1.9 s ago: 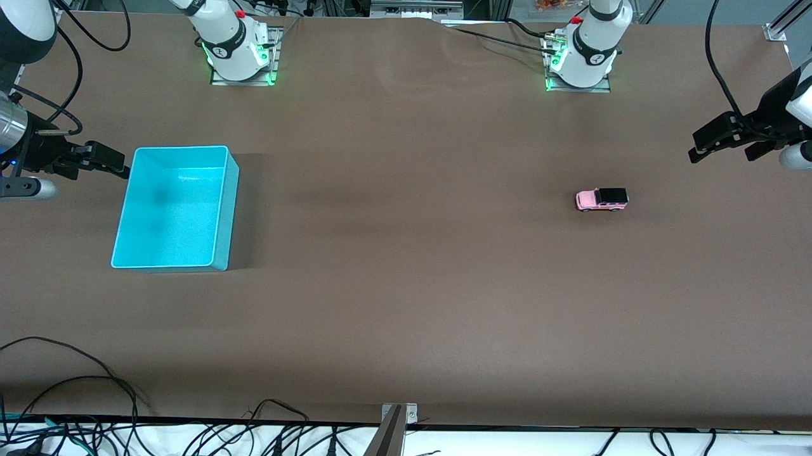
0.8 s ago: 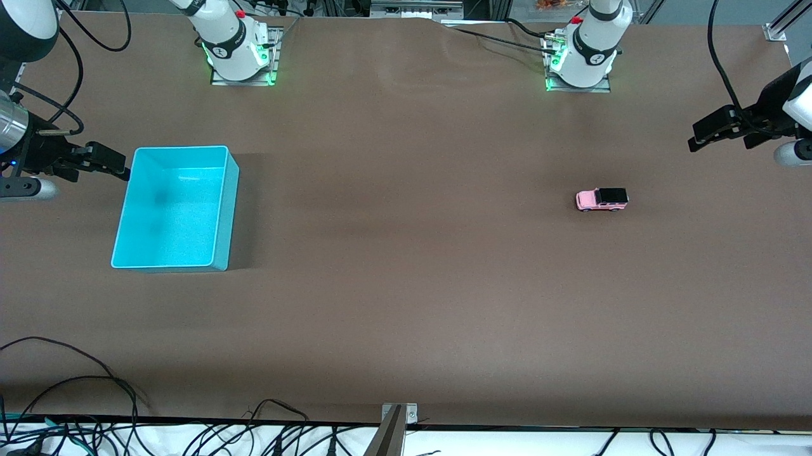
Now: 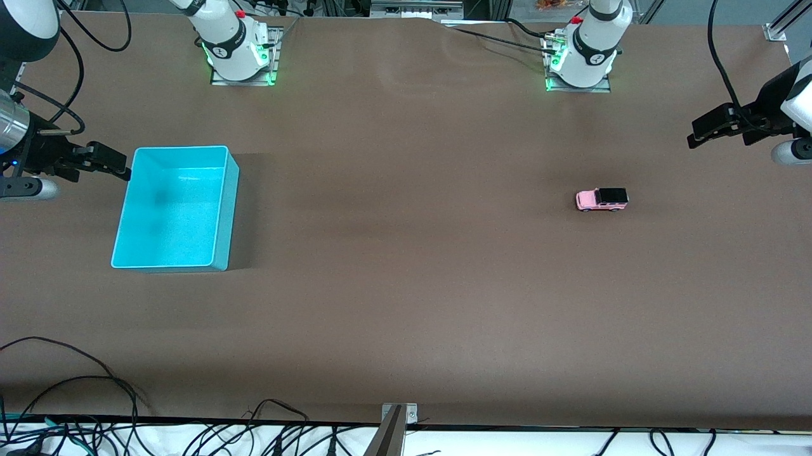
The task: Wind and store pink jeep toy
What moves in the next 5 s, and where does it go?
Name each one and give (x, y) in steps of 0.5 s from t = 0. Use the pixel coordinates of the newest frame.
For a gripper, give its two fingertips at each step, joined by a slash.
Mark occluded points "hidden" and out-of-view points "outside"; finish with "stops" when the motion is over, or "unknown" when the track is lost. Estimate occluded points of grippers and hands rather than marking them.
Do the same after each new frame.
robot's left gripper: (691, 142)/(742, 139) (693, 142)/(743, 139) (693, 142)/(744, 139) (693, 142)/(744, 139) (693, 142)/(744, 139) (693, 142)/(744, 139) (693, 142)/(744, 139) (693, 142)/(744, 139) (684, 141)/(733, 138) (671, 147)/(714, 142) (647, 160)/(687, 155)

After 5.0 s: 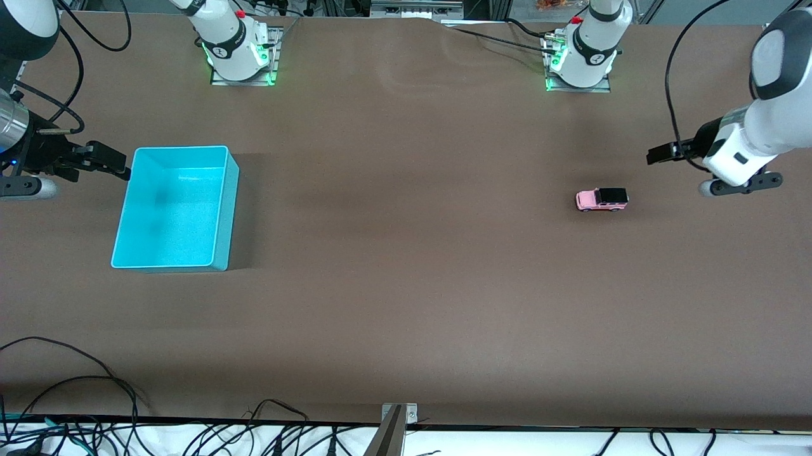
robot's left gripper: (647, 160)/(687, 155) (628, 181)/(664, 176) (615, 187)/(649, 183) (608, 182)/(642, 186) (608, 175)/(638, 190) (605, 171)/(629, 194) (610, 179)/(627, 207) (601, 184)/(614, 211) (599, 186)/(611, 213) (600, 193)/(607, 209) (604, 199)/(608, 215)

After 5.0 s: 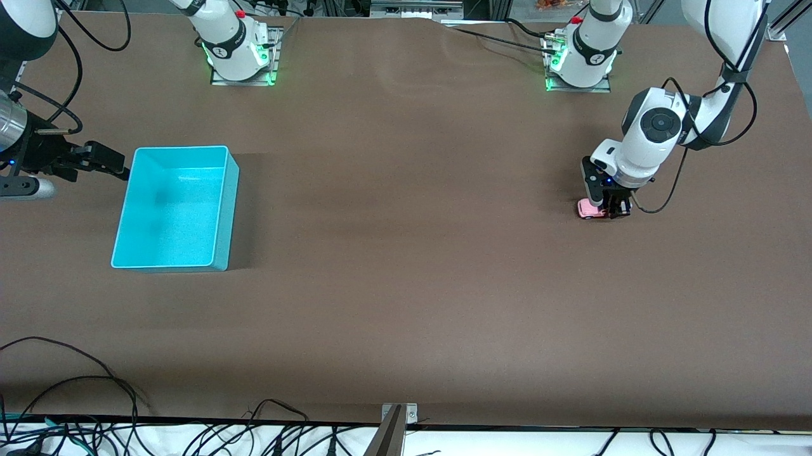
pink toy jeep: (603, 206) (601, 205) (603, 206) (607, 206) (615, 206) (625, 206) (645, 206) (673, 206) (695, 205) (680, 205) (629, 206)
robot's left gripper: (604, 199)/(608, 215) (602, 198)/(606, 214) (602, 198)/(606, 214) (607, 198)/(612, 214) (616, 198)/(622, 214) (626, 199)/(630, 215) (645, 199)/(650, 215) (678, 198)/(683, 214) (696, 197)/(701, 213) (691, 194)/(699, 220) (693, 193)/(702, 222)

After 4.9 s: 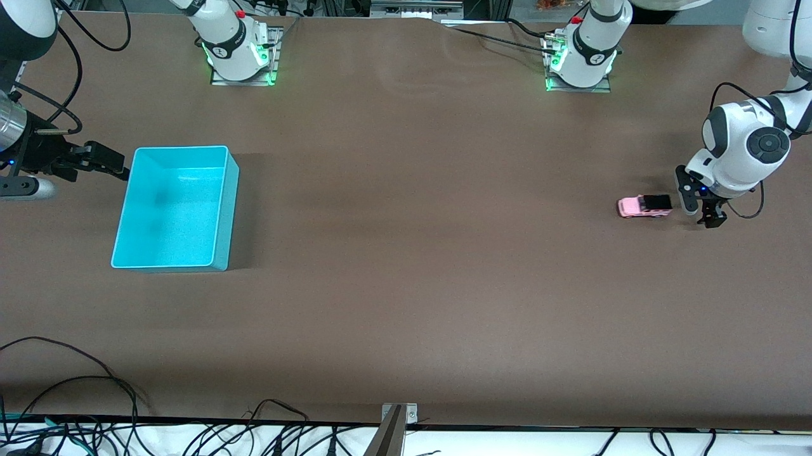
pink toy jeep: (644, 205) (565, 208) (455, 209) (346, 210) (258, 212) (255, 212) stops
robot's left gripper: (693, 193)/(702, 222) (702, 206)/(712, 236) (720, 212)/(734, 242) (733, 212)/(750, 242) (729, 212)/(756, 240) (712, 197)/(752, 222) (702, 162)/(753, 183) (734, 105)/(794, 124) (700, 105)/(757, 117) (678, 121)/(735, 129) (681, 134)/(736, 142)
robot's right gripper: (78, 177)/(125, 175) (78, 177)/(125, 175) (78, 177)/(124, 175) (78, 177)/(125, 175) (78, 177)/(125, 176) (102, 186)/(149, 173) (167, 205)/(193, 168) (212, 223)/(219, 187) (243, 223)/(245, 191) (249, 225)/(249, 196) (251, 222)/(251, 206)

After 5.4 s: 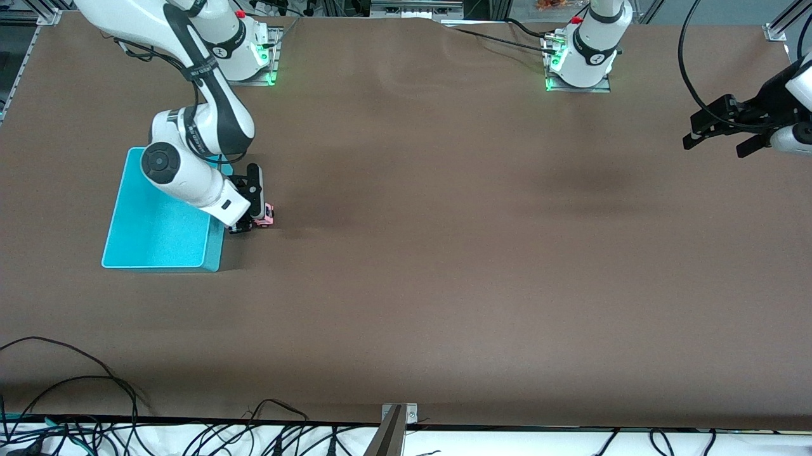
pink toy jeep: (250, 215) (223, 207) (196, 199) (169, 191) (175, 191) stops
robot's left gripper: (686, 144)/(735, 151) (679, 142)/(729, 151) (687, 144)/(736, 151) (707, 144)/(762, 152) (705, 141)/(759, 149) (708, 139)/(763, 147) (711, 139)/(768, 147) (707, 139)/(764, 147) (706, 139)/(764, 147) (702, 139)/(759, 147) (698, 138)/(756, 147)
robot's right gripper: (252, 223)/(251, 205) (236, 223)/(236, 204) (174, 209)/(174, 189) (172, 200)/(172, 182) (178, 199)/(177, 182) (178, 203)/(177, 180) (161, 219)/(158, 184) (115, 225)/(132, 185) (93, 203)/(135, 187) (91, 189)/(138, 192) (89, 188)/(138, 192)

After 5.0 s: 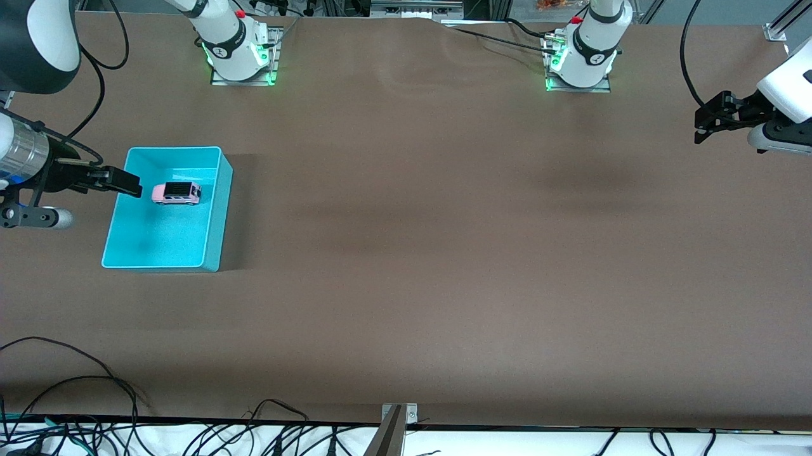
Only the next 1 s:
robot's right gripper: (89, 188)/(138, 192) (84, 170)/(131, 173) (86, 168)/(134, 170)

